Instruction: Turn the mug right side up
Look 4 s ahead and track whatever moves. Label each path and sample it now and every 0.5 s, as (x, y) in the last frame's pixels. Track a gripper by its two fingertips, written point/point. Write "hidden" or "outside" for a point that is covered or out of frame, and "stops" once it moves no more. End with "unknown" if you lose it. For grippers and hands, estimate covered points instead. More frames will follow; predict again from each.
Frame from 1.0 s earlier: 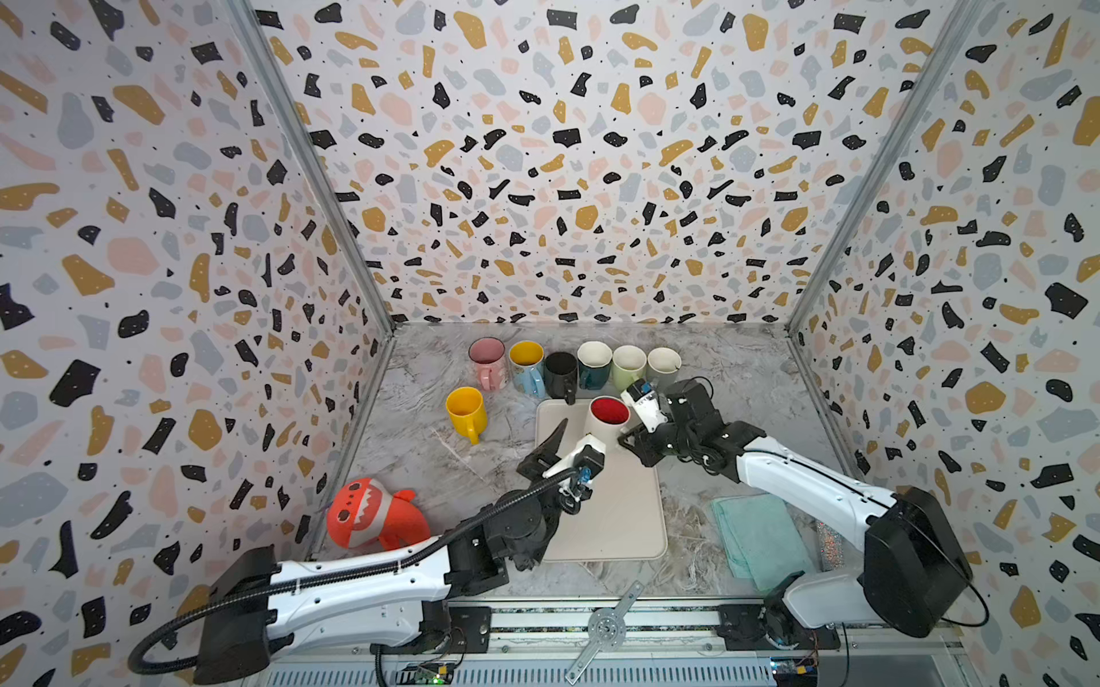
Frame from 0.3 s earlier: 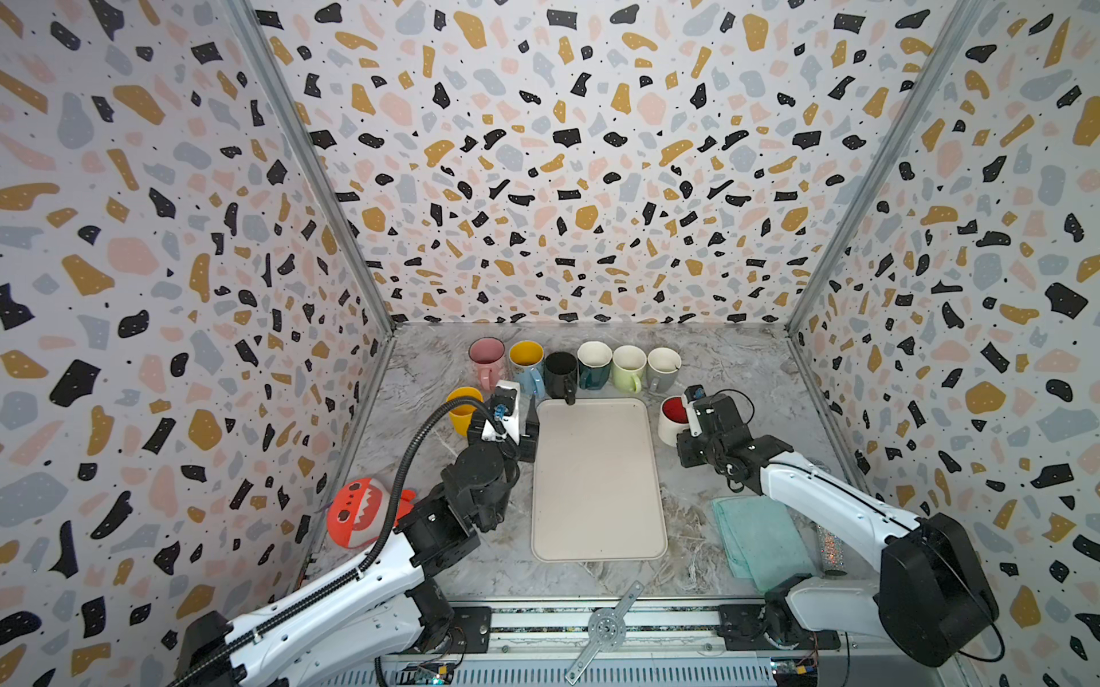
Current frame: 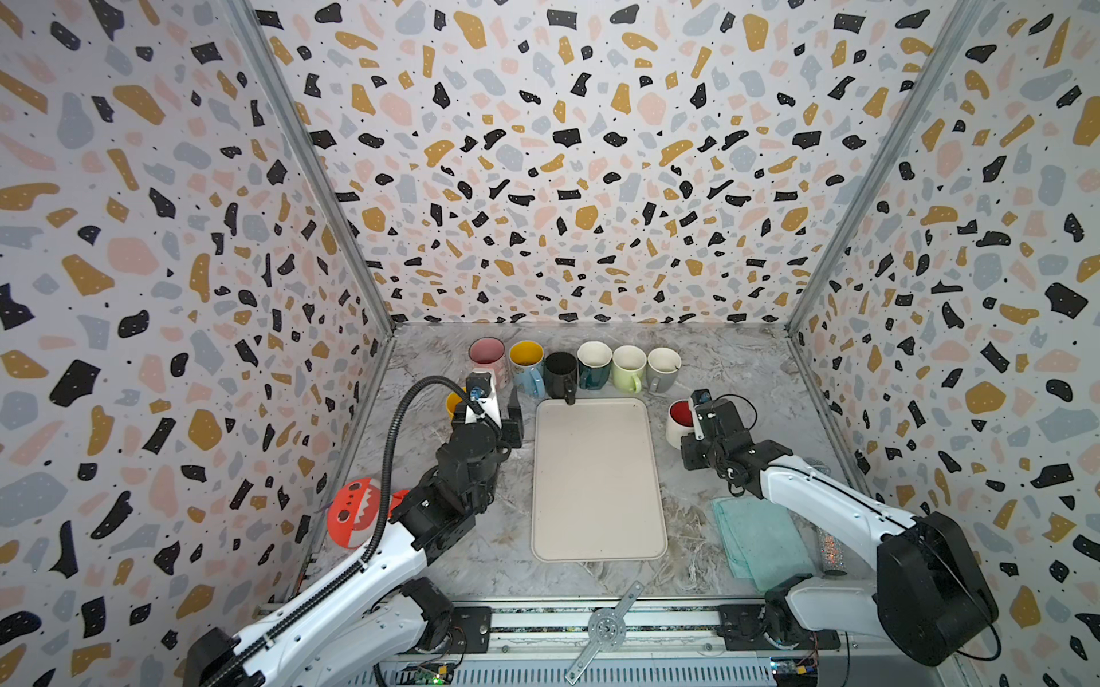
robot's left gripper: (481, 389)/(514, 389) (472, 391)/(503, 387) (475, 392)/(505, 387) (475, 392)/(505, 387) (459, 394)/(498, 386) (388, 434)/(435, 412) (393, 453)/(440, 435) (407, 435)/(453, 423) (408, 435)/(454, 423)
robot's right gripper: (690, 442)/(696, 441) (692, 442)/(698, 442) (688, 439)/(694, 438) (686, 441)/(694, 441) (679, 439)/(709, 438) (732, 416)/(777, 424) (725, 423)/(769, 426) stops

